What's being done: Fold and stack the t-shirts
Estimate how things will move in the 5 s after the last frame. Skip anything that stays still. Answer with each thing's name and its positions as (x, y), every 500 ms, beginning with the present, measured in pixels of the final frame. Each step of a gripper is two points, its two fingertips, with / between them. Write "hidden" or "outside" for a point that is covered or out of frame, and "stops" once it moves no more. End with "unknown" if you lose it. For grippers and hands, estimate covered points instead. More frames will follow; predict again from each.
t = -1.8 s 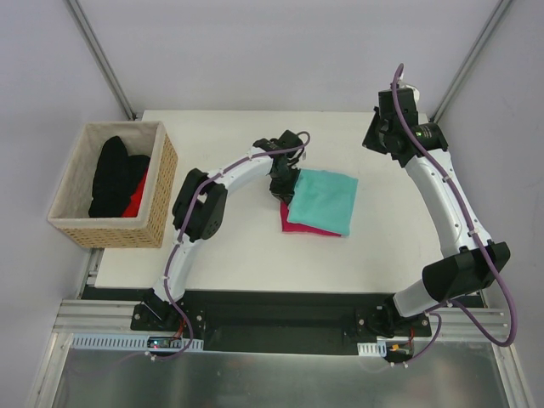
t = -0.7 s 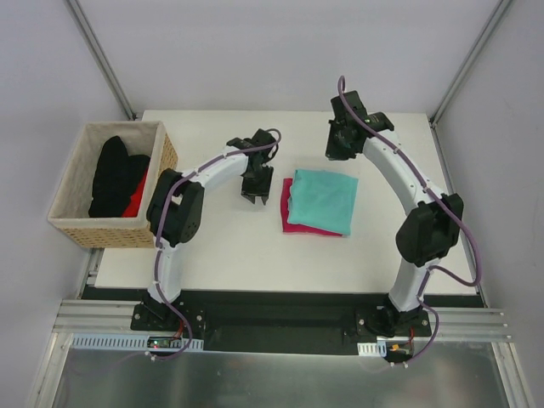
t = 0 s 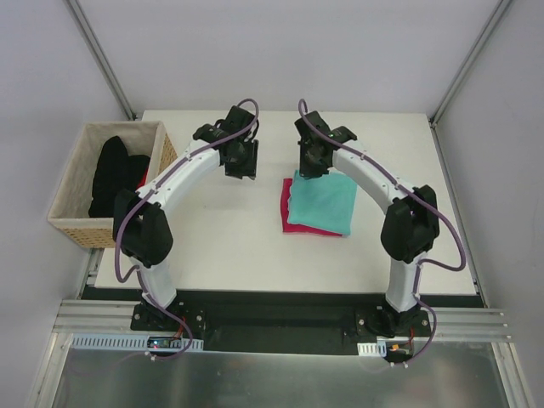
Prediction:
folded teal t-shirt: (323, 201) (323, 201) (322, 201) (322, 201) (321, 201) (321, 201) (322, 201) (327, 204) (333, 208) (336, 210) (339, 212)
folded crimson t-shirt: (313, 207) (313, 207) (313, 207) (313, 207) (313, 207) (313, 207) (313, 208) (319, 210) (325, 212) (328, 213) (330, 214)
robot's left gripper: (243, 176)/(253, 177) (233, 172)/(244, 172) (229, 166)/(241, 167) (227, 167)/(239, 168) (227, 166)/(239, 167) (224, 163)/(236, 164) (221, 164)/(233, 165) stops
robot's right gripper: (307, 177)/(307, 177) (299, 179)/(299, 179) (294, 186)/(294, 186) (292, 189)/(292, 189) (292, 175)/(292, 175) (279, 191)/(279, 191) (277, 200)/(277, 200) (282, 200)/(282, 200) (295, 200)/(295, 200) (306, 202)/(306, 202) (304, 193)/(304, 193)

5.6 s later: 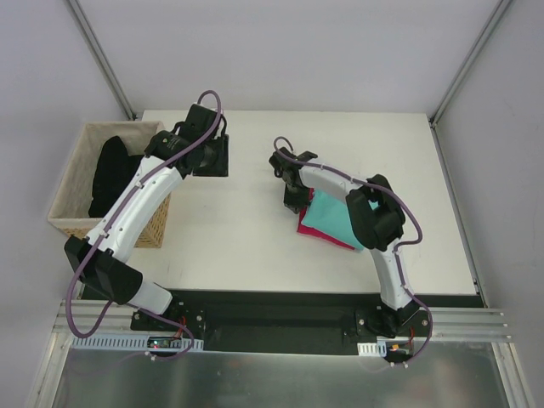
folded teal t-shirt: (342, 213) (342, 213) (343, 213) (351, 213) (359, 212) (358, 212) (361, 215) (362, 215) (365, 216) stops
folded crimson t-shirt: (333, 215) (335, 215) (336, 215) (344, 215) (351, 214) (350, 214) (353, 217) (354, 218) (356, 218) stops
robot's left gripper: (212, 171)/(225, 172) (212, 172)/(225, 172) (212, 172)/(225, 173) (211, 173)/(224, 174) (211, 173)/(224, 174) (211, 173)/(224, 174) (208, 177)/(221, 178) (206, 177)/(219, 178) stops
robot's right gripper: (297, 212)/(297, 212) (300, 215)/(300, 215) (304, 217)/(304, 217) (315, 213)/(315, 213) (323, 210)/(323, 210) (319, 214)/(319, 214) (320, 224)/(320, 224) (318, 231)/(318, 231) (323, 231)/(323, 231) (327, 235)/(327, 235) (329, 237)/(329, 237)

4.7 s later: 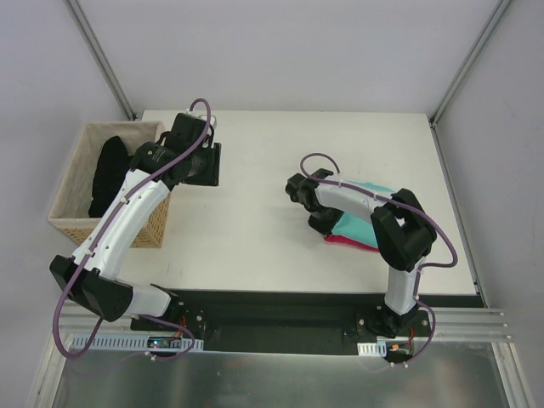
robot's left gripper: (203, 178)/(217, 179) (203, 180)/(217, 182) (201, 185)/(216, 186) (201, 186)/(216, 187) (192, 186)/(220, 188) (182, 169)/(218, 170) (176, 158)/(212, 160) (161, 155)/(200, 156) (160, 153)/(199, 155) (159, 150)/(198, 151) (155, 149)/(195, 149)
robot's right gripper: (328, 236)/(328, 236) (330, 237)/(330, 237) (318, 228)/(319, 228) (314, 194)/(317, 195) (338, 157)/(356, 160) (365, 130)/(403, 136) (355, 137)/(392, 140) (351, 132)/(388, 134) (348, 133)/(385, 134) (351, 134)/(389, 135) (354, 134)/(392, 136)

